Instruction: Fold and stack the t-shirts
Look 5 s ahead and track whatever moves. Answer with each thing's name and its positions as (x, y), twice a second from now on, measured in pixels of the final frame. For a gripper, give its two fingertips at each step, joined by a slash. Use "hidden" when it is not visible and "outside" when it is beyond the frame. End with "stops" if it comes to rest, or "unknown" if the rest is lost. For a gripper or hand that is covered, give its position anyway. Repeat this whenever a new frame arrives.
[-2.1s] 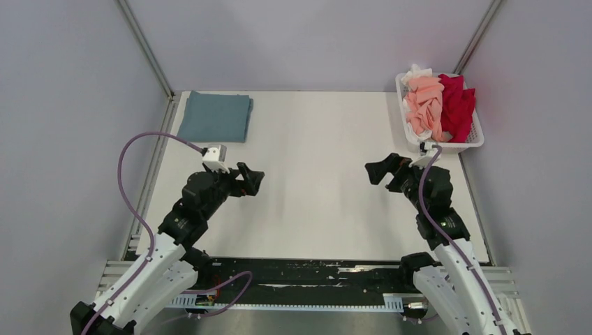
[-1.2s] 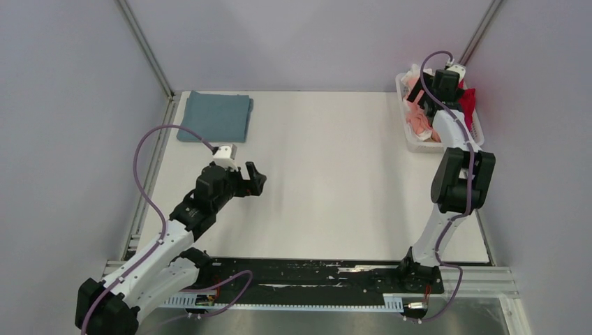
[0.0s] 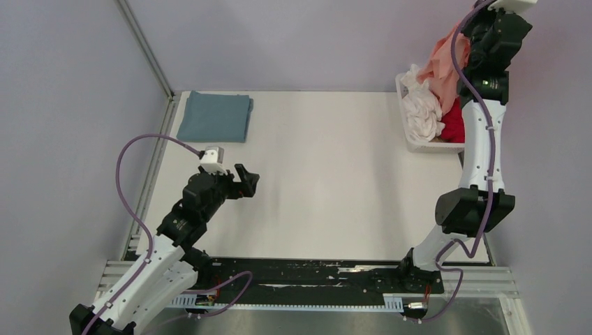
salmon pink t-shirt: (447, 67) (409, 68) (368, 120) (327, 172) (313, 191) (313, 191) (313, 191) (313, 191) (314, 192) (312, 187) (304, 168)
robot's left gripper: (234, 174)/(258, 174) (233, 176)/(257, 175) (227, 186)/(249, 183) (228, 198)/(249, 193) (262, 197)/(283, 193) (286, 194)/(306, 192) (298, 189)/(306, 188) (291, 179)/(291, 179) (262, 177)/(262, 177) (247, 174)/(247, 174) (219, 130)/(219, 130)
robot's right gripper: (481, 2)/(483, 3) outside (322, 55)/(323, 54) (366, 172)/(390, 177) (379, 162)/(407, 172) (374, 167)/(402, 175) (375, 167)/(403, 175) (362, 168)/(389, 171) (366, 166)/(381, 167) (386, 164)/(386, 164) (410, 120)/(410, 120)

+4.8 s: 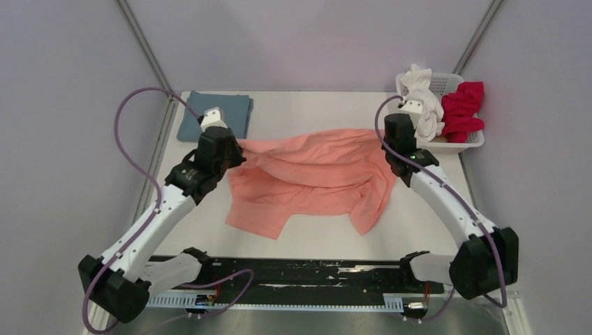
salmon pink t-shirt: (310, 178) (294, 154) (300, 166) (310, 183) (314, 191) (314, 191) (304, 196) stops
robot's left gripper: (239, 149)/(239, 149) (174, 121)/(174, 121) (171, 118)/(171, 118) (243, 126)/(267, 123) (245, 126)/(268, 121) (257, 186)/(279, 179) (235, 195)/(256, 183) (234, 195)/(254, 183) (235, 196)/(256, 184) (248, 176)/(268, 166) (266, 154)/(286, 145)
robot's right gripper: (396, 137)/(397, 137) (444, 110)/(445, 110) (462, 89)/(463, 89) (389, 129)/(402, 132) (378, 119)/(405, 126) (361, 148)/(386, 153) (357, 152)/(381, 156) (377, 140)/(401, 143) (381, 123)/(405, 125) (357, 156)/(381, 162) (364, 162)/(388, 169)

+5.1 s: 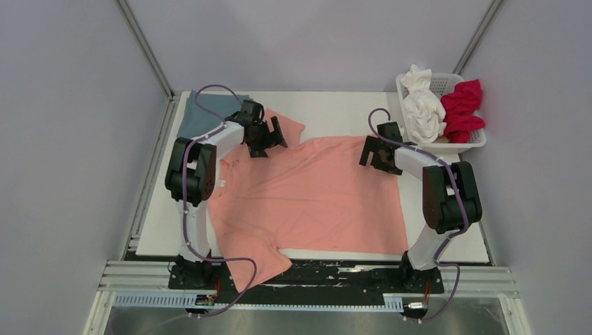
salmon pink t-shirt: (301, 197) (306, 183) (309, 177) stops
robot's left gripper: (268, 155)/(287, 146) (276, 131)/(293, 120) (274, 131)/(293, 121) (233, 205)/(259, 197) (223, 251)/(240, 244) (230, 257)/(243, 252) (238, 254)/(238, 254) (246, 245)/(246, 245) (248, 242)/(248, 242) (252, 246)/(252, 246) (259, 259)/(259, 259)
robot's right gripper: (365, 164)/(389, 171) (371, 151)/(395, 159) (368, 138)/(394, 144) (369, 164)/(396, 172) (376, 167)/(402, 178) (385, 168)/(410, 182) (386, 178)/(412, 191) (387, 208)/(408, 230) (391, 220)/(402, 239) (398, 230)/(398, 230) (404, 224)/(405, 224)

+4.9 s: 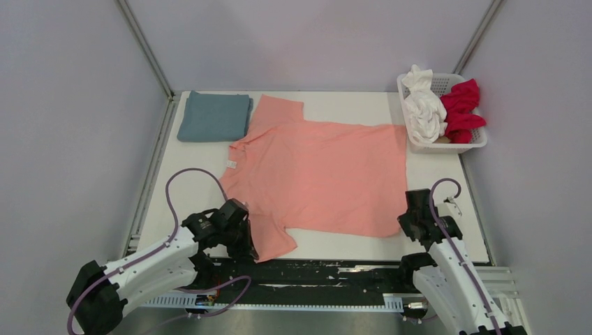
salmon pink t-shirt: (313, 177) (314, 176) (317, 171) (315, 161) (314, 158) (314, 158) (314, 158) (314, 161) (313, 175) (311, 190) (309, 202)
robot's left gripper: (257, 257)/(257, 257) (267, 245)/(267, 245) (269, 202)/(269, 202) (257, 169)/(257, 169) (251, 160)/(251, 160) (236, 147)/(255, 135) (247, 163)/(266, 152) (249, 189)/(268, 178) (245, 196)/(264, 183) (242, 235)/(263, 221) (238, 242)/(259, 227)
robot's right gripper: (404, 223)/(404, 224) (402, 220)/(402, 221) (394, 197)/(394, 198) (402, 180)/(403, 180) (405, 175)/(406, 176) (402, 162)/(417, 179) (376, 159)/(395, 177) (353, 173)/(375, 186) (359, 181)/(381, 194) (364, 212)/(387, 227) (367, 227)/(389, 245)

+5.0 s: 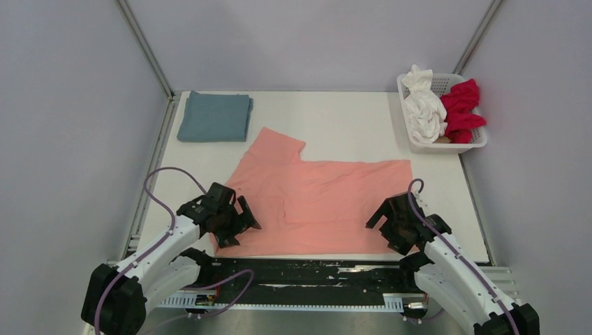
robot's left gripper: (238, 242)/(259, 227) (235, 190)/(257, 178) (252, 115)/(273, 108) (258, 128)/(277, 121) (265, 133)/(282, 129) (267, 135)/(271, 134) (269, 135)/(269, 135) (269, 135)/(269, 135) (268, 135)/(268, 135) (268, 137)/(268, 137) (266, 141)/(266, 141)
robot's right gripper: (368, 227)/(390, 245) (379, 179)/(401, 197) (378, 165)/(402, 180) (371, 169)/(396, 183) (371, 174)/(395, 187) (373, 175)/(398, 188) (382, 149)/(406, 161) (384, 154)/(407, 162) (402, 163)/(414, 167) (405, 163)/(408, 165) (405, 165)/(406, 165)

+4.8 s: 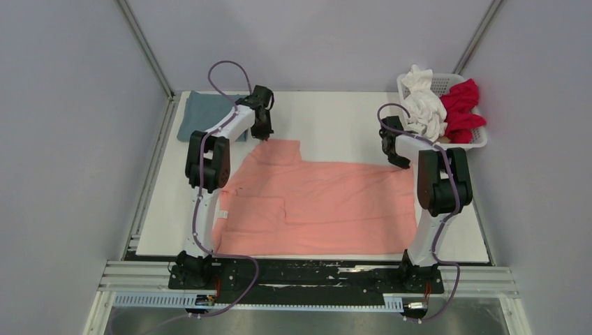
salmon pink t-shirt: (310, 204) (312, 205) (314, 209) (316, 217) (316, 221) (315, 222) (315, 222) (321, 212) (332, 194) (314, 186) (297, 181)
robot's left gripper: (267, 139)/(267, 139) (263, 141)/(263, 141) (263, 166)/(263, 166) (249, 189)/(249, 189) (241, 204)/(241, 204) (238, 222)/(238, 222) (228, 242)/(252, 232) (253, 214)/(275, 205) (282, 163)/(302, 153) (305, 126)/(318, 114) (306, 118)/(315, 103)
robot's right gripper: (407, 166)/(408, 167) (401, 160)/(402, 160) (398, 166)/(399, 167) (405, 179)/(405, 179) (412, 188)/(412, 188) (411, 199)/(413, 200) (404, 191)/(430, 210) (355, 193)/(377, 202) (353, 194)/(377, 203) (307, 224)/(328, 225) (277, 226)/(298, 227)

